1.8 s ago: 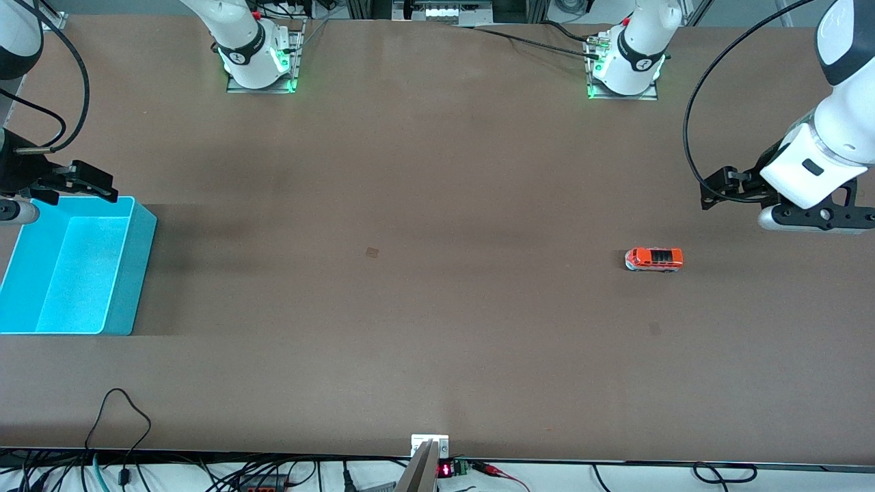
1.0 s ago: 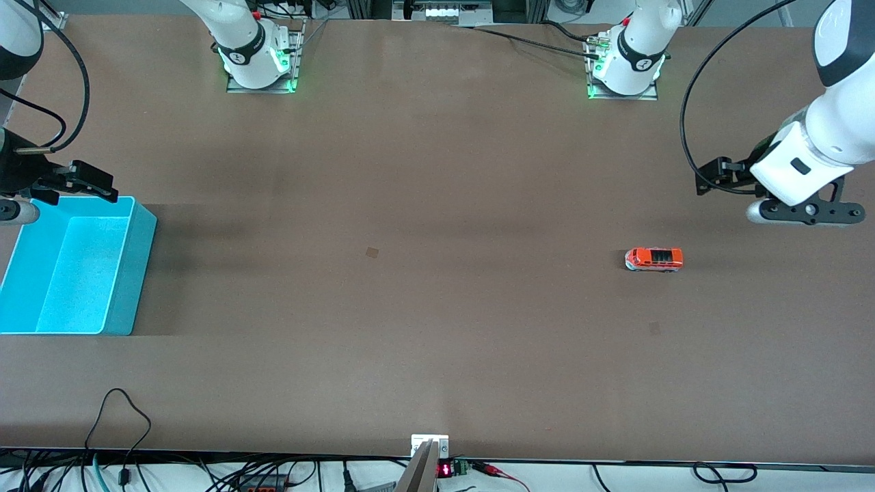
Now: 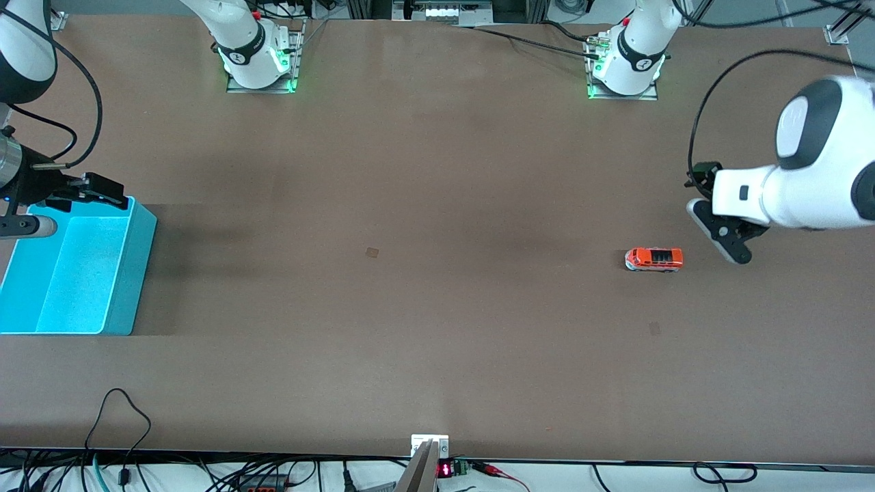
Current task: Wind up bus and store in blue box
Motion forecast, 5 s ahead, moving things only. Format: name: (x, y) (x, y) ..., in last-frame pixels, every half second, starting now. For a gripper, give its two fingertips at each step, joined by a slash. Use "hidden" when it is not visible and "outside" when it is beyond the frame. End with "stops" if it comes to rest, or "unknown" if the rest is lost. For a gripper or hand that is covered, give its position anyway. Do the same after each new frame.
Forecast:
orange toy bus: (654, 260) (654, 260) (654, 260) (654, 260) (654, 258) (655, 257) (680, 257) (714, 257) (739, 257) (721, 257) (644, 256)
robot's left gripper: (690, 184)/(719, 219) (676, 238)/(687, 276) (664, 238)/(669, 274) (655, 237)/(659, 272) (655, 244)/(656, 265) (655, 246)/(657, 264) (678, 245)/(682, 264) (724, 246)/(727, 265) (743, 247)/(746, 266) (744, 242)/(750, 274) (753, 230)/(759, 265)

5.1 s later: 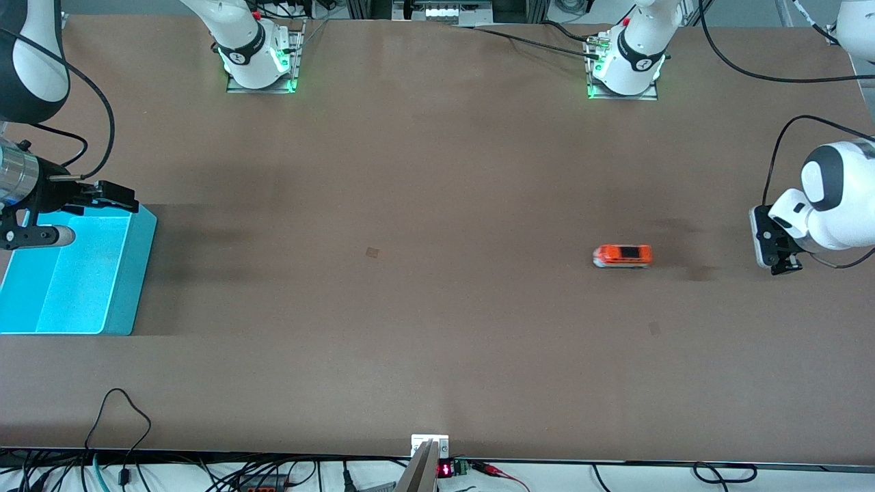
orange toy bus: (622, 256) (447, 255) (271, 255) (175, 255) stops
robot's left gripper: (756, 224)/(763, 260) (768, 195)/(783, 232) (772, 182)/(795, 218) (766, 171)/(799, 203) (736, 172)/(784, 192) (700, 176)/(752, 187) (675, 175)/(727, 187) (716, 194)/(772, 198) (699, 184)/(754, 189) (680, 177)/(735, 180) (667, 179)/(721, 185)
robot's right gripper: (84, 210)/(134, 208) (86, 211)/(136, 208) (86, 210)/(136, 208) (86, 210)/(136, 208) (109, 214)/(156, 204) (128, 224)/(164, 202) (142, 258)/(163, 222) (161, 264)/(173, 229) (171, 269)/(181, 235) (175, 272)/(183, 242) (178, 269)/(183, 250)

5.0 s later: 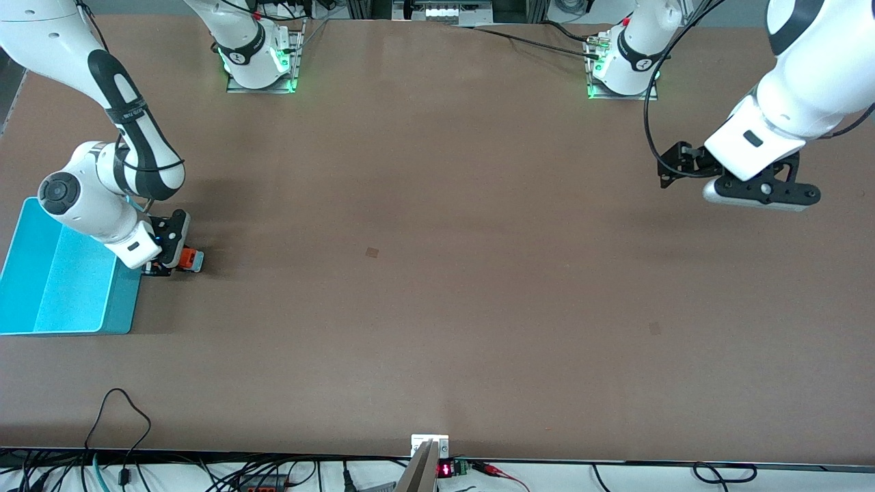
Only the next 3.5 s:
orange toy bus: (176, 260) (187, 264) (78, 253) (70, 254) (81, 258) (87, 260) stops
robot's left gripper: (665, 182)/(719, 188) (660, 193)/(713, 198) (660, 193)/(713, 199) (683, 187)/(738, 191) (714, 190)/(769, 190) (709, 181)/(763, 182) stops
robot's right gripper: (178, 269)/(183, 250) (181, 273)/(194, 255) (68, 253)/(93, 243) (61, 266)/(84, 261) (71, 270)/(93, 266) (62, 271)/(94, 266) (35, 273)/(79, 265) (9, 249)/(59, 234)

